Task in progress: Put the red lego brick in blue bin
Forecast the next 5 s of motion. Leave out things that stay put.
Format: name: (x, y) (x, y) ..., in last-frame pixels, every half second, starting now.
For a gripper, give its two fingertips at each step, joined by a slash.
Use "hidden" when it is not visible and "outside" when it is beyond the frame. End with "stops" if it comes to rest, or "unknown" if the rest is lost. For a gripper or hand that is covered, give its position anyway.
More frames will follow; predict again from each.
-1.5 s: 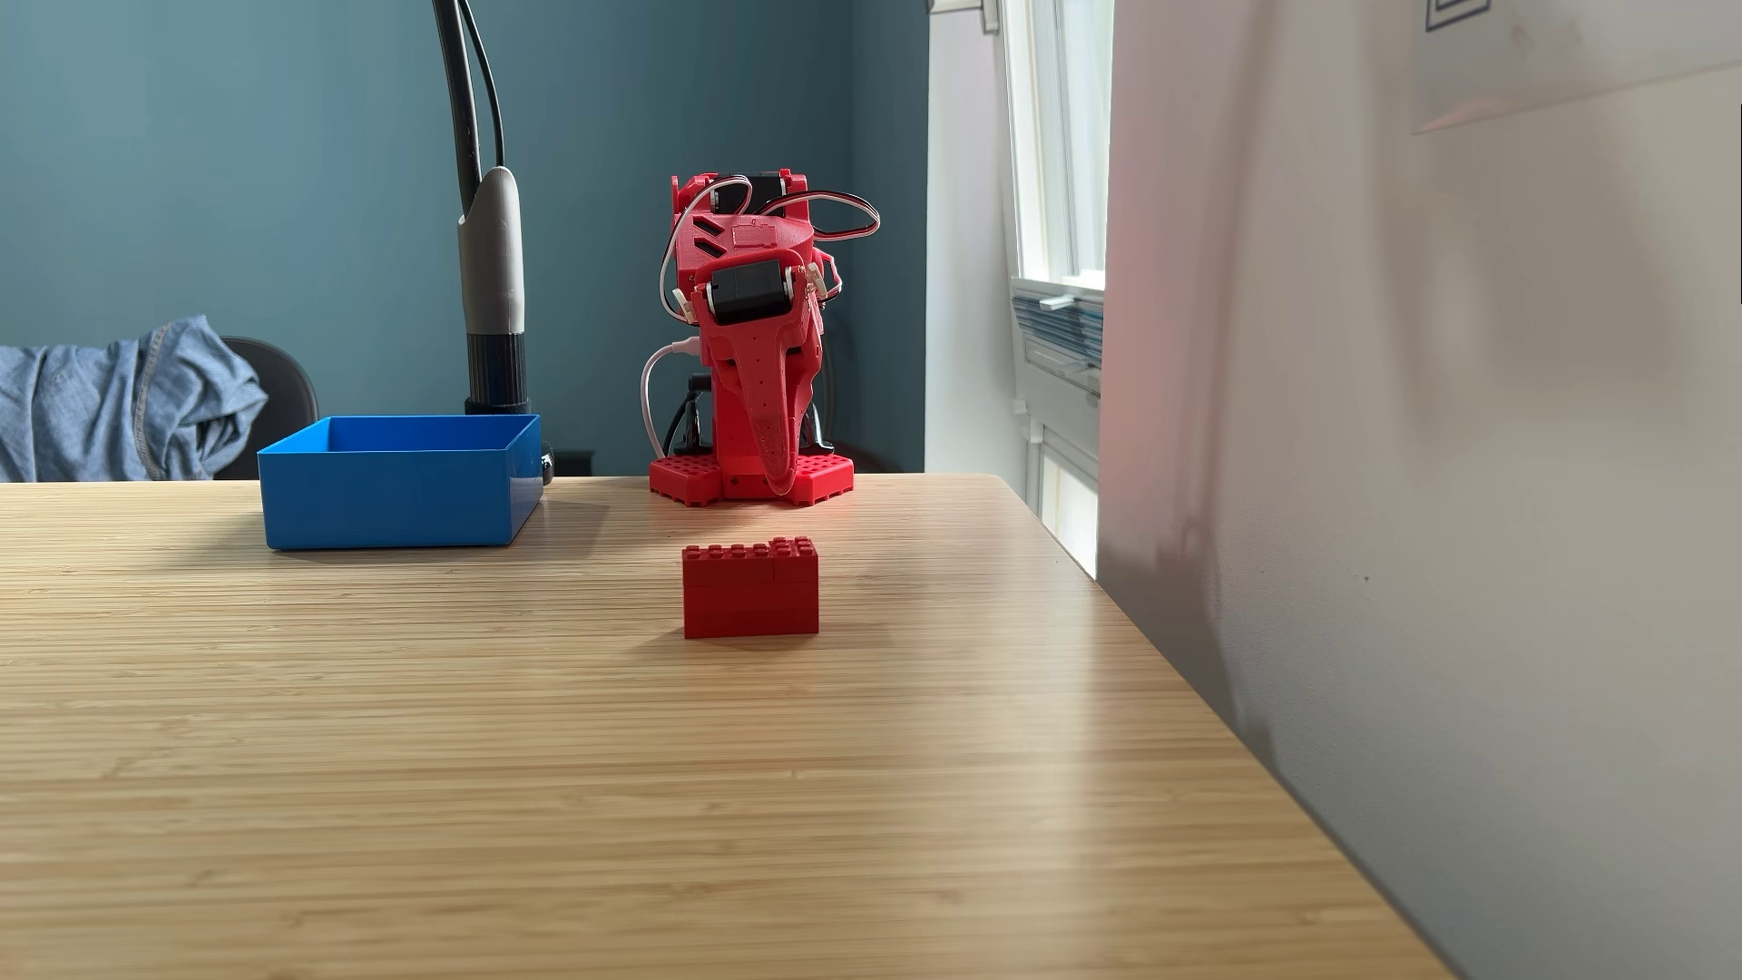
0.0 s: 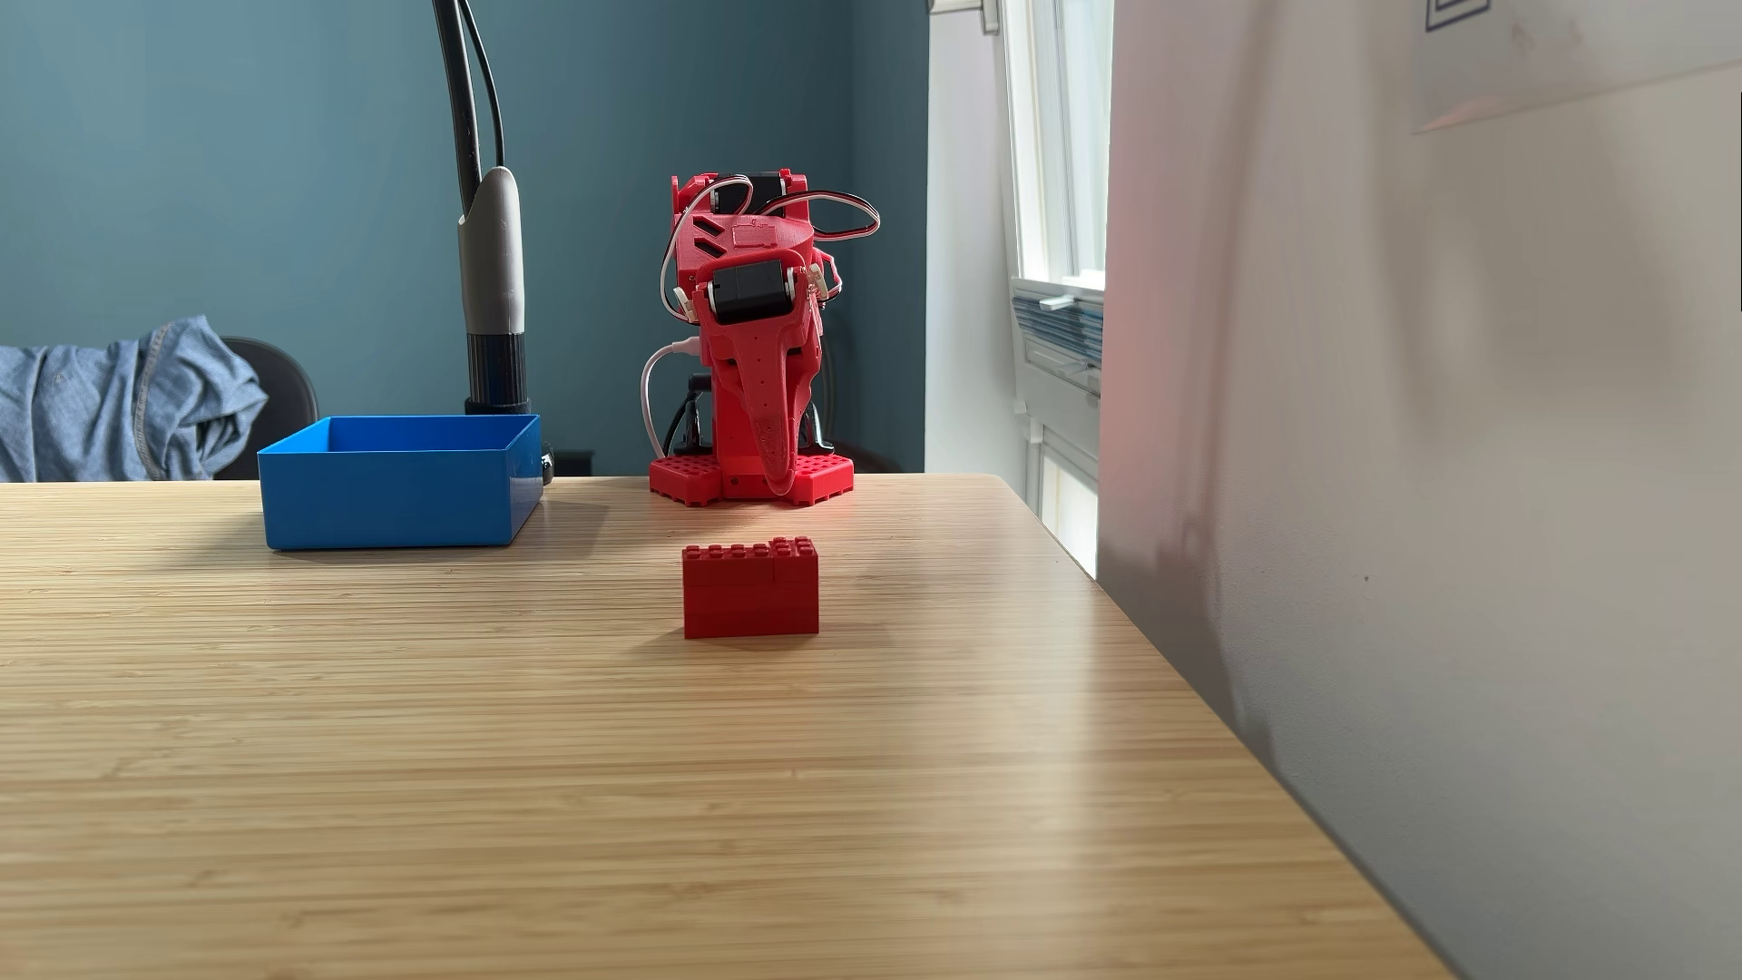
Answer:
red lego brick: (751, 588) (751, 588) (751, 588) (751, 588) (751, 588) (751, 588) (751, 584) (734, 576) (649, 490) (549, 385) (487, 344)
gripper: (780, 526)/(780, 526) (780, 526)/(780, 526) (780, 477)/(780, 477) (750, 461)/(738, 446) (698, 495)/(657, 476) (718, 600)/(684, 619) (756, 634)/(733, 650) (755, 627)/(743, 634) (659, 504)/(644, 512) (541, 411)/(523, 415) (491, 374)/(472, 377)

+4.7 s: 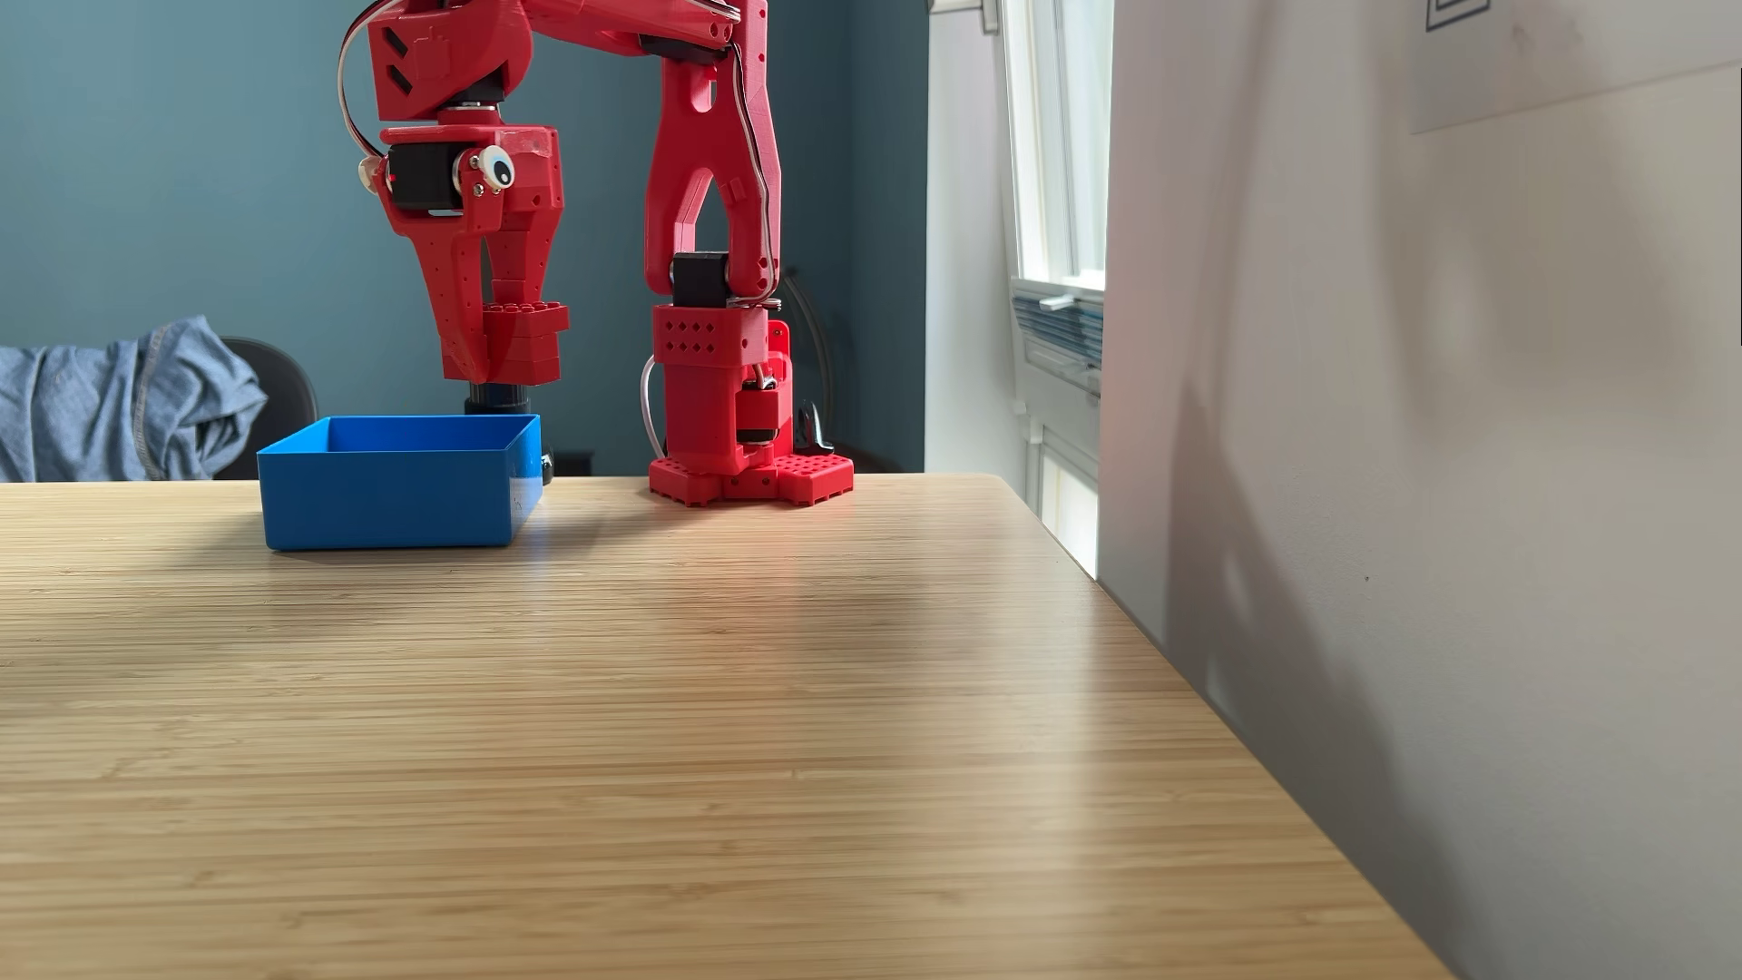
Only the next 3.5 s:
red lego brick: (509, 343) (473, 347) (472, 429) hidden hidden hidden hidden hidden
gripper: (515, 388)/(497, 391) (481, 375)/(462, 378) (469, 466)/(450, 469) (484, 521)/(467, 525) (491, 471)/(450, 482) (473, 364)/(472, 364) (659, 361)/(659, 361) unknown

